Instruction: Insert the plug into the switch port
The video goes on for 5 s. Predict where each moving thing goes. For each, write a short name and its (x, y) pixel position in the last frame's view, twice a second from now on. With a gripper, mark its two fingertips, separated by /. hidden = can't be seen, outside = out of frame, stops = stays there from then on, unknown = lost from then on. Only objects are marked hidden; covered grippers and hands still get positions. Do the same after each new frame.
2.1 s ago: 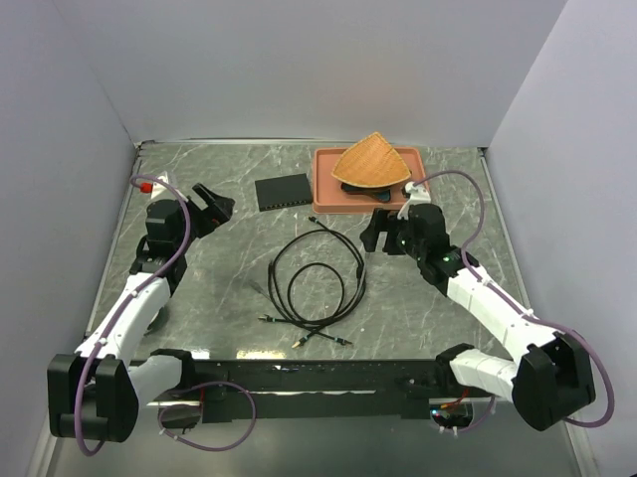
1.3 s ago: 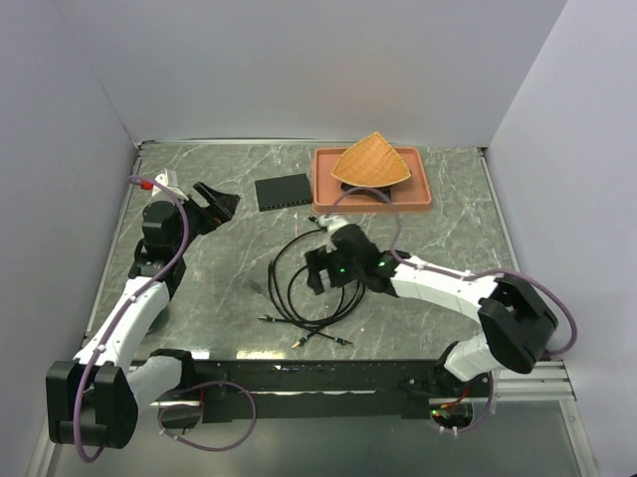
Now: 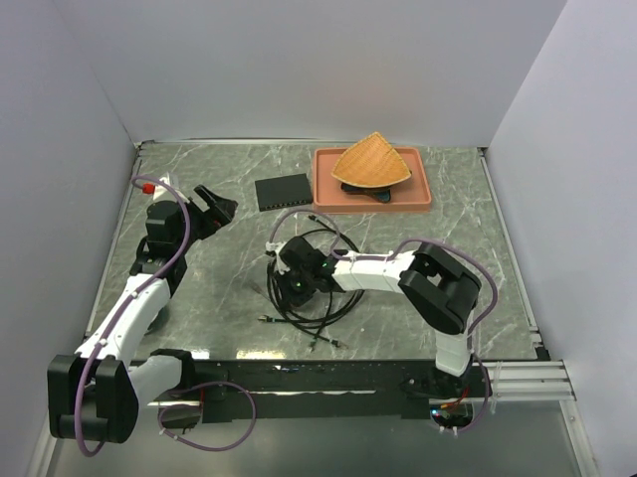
long black cable: (317, 280) (336, 239) (484, 141) (446, 254) (429, 269) (424, 271) stops
long black cable: (315, 290) (319, 266) (325, 274) (325, 274) (325, 274) (325, 274) (326, 273) (343, 258) (459, 182) (460, 179) (415, 207)
robot's left gripper: (211, 216)/(234, 202) (209, 217)/(233, 203) (212, 216)/(235, 202) (214, 218)/(237, 204) (214, 218)/(237, 204) (215, 219)/(239, 205) (214, 218)/(238, 205) (214, 219)/(238, 205) (217, 217)/(240, 204) (219, 217)/(242, 204) (240, 217)/(260, 210)
robot's right gripper: (285, 308)/(285, 308) (326, 233)/(326, 233) (434, 134)/(434, 134) (391, 234)/(391, 234) (369, 249)/(389, 245) (314, 259)/(342, 245) (300, 285)/(309, 279) (316, 255)/(316, 255) (452, 158)/(452, 158) (375, 232)/(375, 232) (344, 219)/(344, 219)

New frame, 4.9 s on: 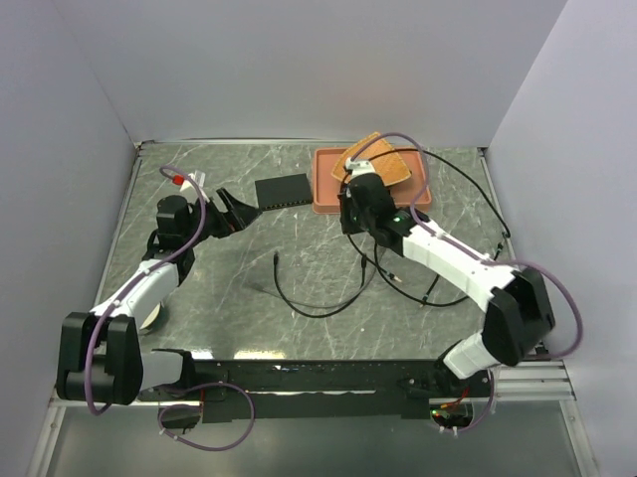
short black cable: (320, 292) (320, 292) (320, 292) (320, 292) (320, 293) (321, 295) (319, 293) (318, 274) (369, 214) (368, 226) (361, 243)
long black cable: (414, 205) (418, 224) (418, 225) (418, 225) (418, 225) (418, 225) (418, 225) (418, 225) (416, 227) (417, 232) (418, 236)
gray cable: (323, 288) (323, 288) (323, 288) (323, 288) (324, 288) (325, 288) (325, 287) (322, 279) (339, 242) (363, 246) (386, 254)
robot's left gripper: (240, 217)/(260, 210) (236, 219)/(257, 211) (218, 218)/(242, 206) (193, 221)/(219, 204) (190, 224)/(217, 206) (190, 224)/(216, 206) (190, 224)/(217, 207) (190, 225)/(216, 207) (190, 225)/(217, 207) (197, 226)/(223, 209) (215, 215)/(239, 204)
robot's right gripper: (344, 219)/(344, 219) (355, 217)/(378, 213) (303, 239)/(333, 228) (270, 272)/(290, 264) (271, 279)/(275, 277) (262, 280)/(279, 271) (269, 283)/(284, 276) (273, 279)/(273, 279) (384, 176)/(384, 176) (394, 188)/(394, 188) (327, 230)/(327, 230)

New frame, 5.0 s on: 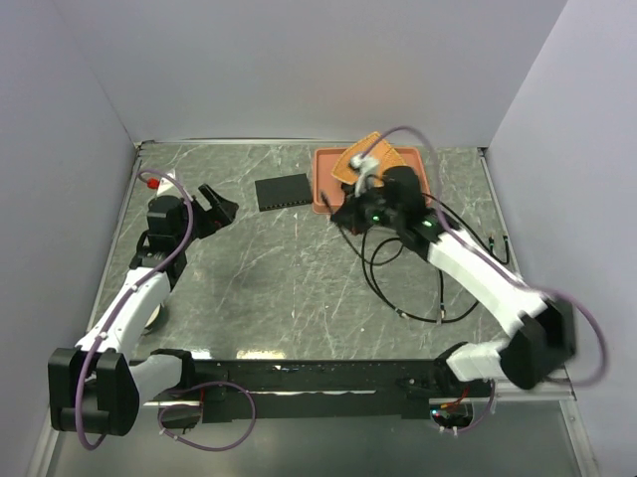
short black cable: (362, 242) (348, 260) (347, 260) (348, 256) (351, 253) (349, 254) (347, 256) (344, 255) (342, 260) (342, 261) (353, 263)
gray cable: (386, 253) (383, 266) (383, 266) (383, 266) (383, 266) (383, 266) (383, 266) (383, 266) (383, 266) (383, 266) (392, 274)
robot's left gripper: (210, 217)/(236, 204) (255, 214)/(267, 214) (289, 217)/(298, 224) (288, 213)/(301, 211) (294, 216)/(306, 214) (304, 214)/(308, 213) (308, 213)/(309, 213) (302, 214)/(303, 215) (302, 216)/(302, 216) (302, 216)/(302, 217) (292, 208)/(304, 220)
robot's right gripper: (332, 218)/(332, 218) (310, 249)/(310, 249) (308, 249)/(308, 249) (311, 242)/(311, 242) (322, 235)/(322, 235) (317, 237)/(317, 237) (305, 246)/(325, 228) (310, 240)/(323, 219) (304, 240)/(307, 230) (300, 232)/(301, 230) (303, 235)/(303, 235)

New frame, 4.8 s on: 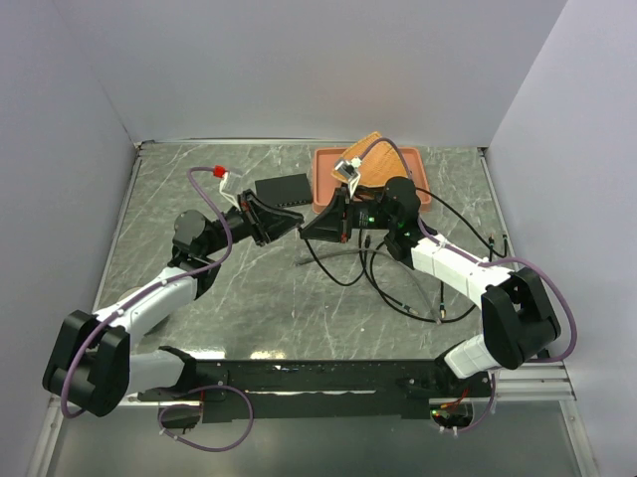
black network switch: (284, 192) (284, 192) (284, 192) (284, 192) (284, 192) (284, 194) (283, 203) (288, 218) (289, 220) (285, 229) (282, 251)
short black cable: (341, 262) (377, 264) (412, 266) (392, 288) (374, 298) (366, 293) (365, 294) (362, 295) (360, 297) (364, 298) (367, 299)
gray cable: (383, 266) (410, 289) (438, 313) (418, 317) (401, 318) stops
robot's left gripper: (302, 216)/(303, 218) (257, 195)/(276, 202) (264, 208)/(288, 205) (269, 185)/(298, 182) (265, 156)/(293, 153) (272, 178)/(299, 178) (271, 191)/(297, 191) (274, 210)/(302, 210) (283, 198)/(310, 196) (282, 202)/(305, 201) (280, 229)/(301, 226)
robot's right gripper: (300, 233)/(300, 233) (350, 202)/(350, 202) (402, 190)/(402, 190) (351, 219)/(351, 219) (332, 248)/(332, 248) (336, 256)/(336, 256) (340, 257)/(340, 257) (331, 258)/(331, 258) (327, 261)/(327, 261) (322, 259)/(322, 259) (310, 276)/(310, 276)

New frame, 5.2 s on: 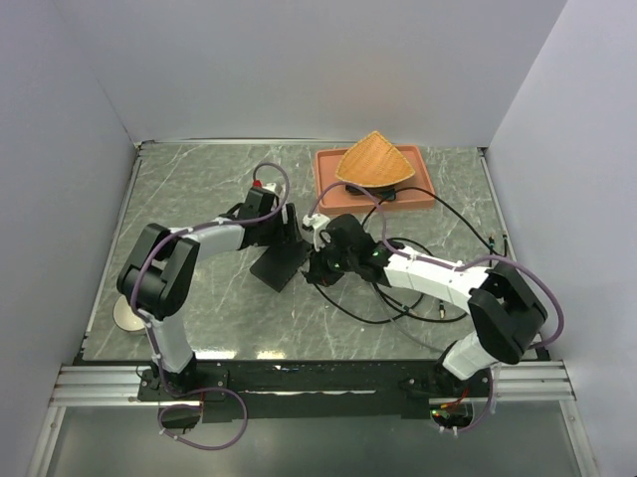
short black cable: (367, 300) (362, 305) (359, 307) (354, 306) (352, 305) stops
robot's left gripper: (276, 241)/(301, 238) (256, 241)/(283, 234) (266, 252)/(286, 246) stops
robot's right gripper: (309, 279)/(309, 279) (306, 286)/(306, 286) (306, 294)/(306, 294) (302, 292)/(302, 292) (300, 289)/(300, 289) (301, 288)/(301, 288) (300, 288)/(300, 288) (296, 287)/(296, 287) stops

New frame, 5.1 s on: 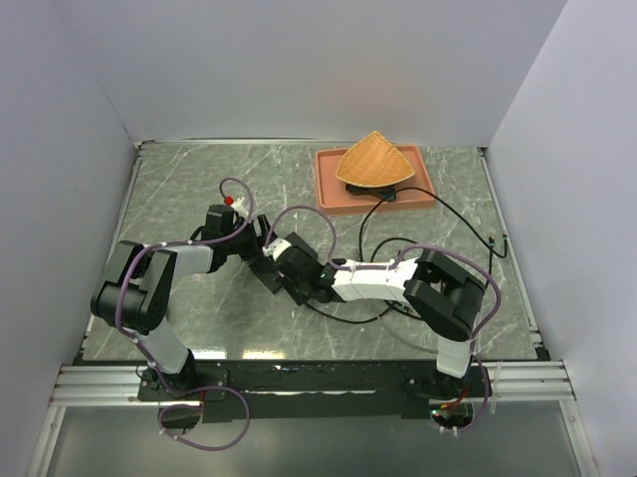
robot's left gripper: (268, 253)/(286, 247) (267, 253)/(286, 248) (267, 253)/(285, 248) (266, 254)/(285, 249) (264, 253)/(282, 249) (262, 255)/(279, 250) (262, 255)/(278, 251) (261, 253)/(276, 250) (262, 254)/(277, 251) (262, 254)/(278, 252) (257, 261)/(283, 254)
robot's right gripper: (295, 293)/(295, 293) (294, 293)/(294, 293) (293, 291)/(293, 291) (294, 290)/(294, 290) (291, 289)/(291, 289) (291, 288)/(291, 288) (290, 287)/(290, 287) (288, 285)/(288, 285) (290, 284)/(290, 284) (291, 284)/(291, 284) (284, 286)/(298, 277)

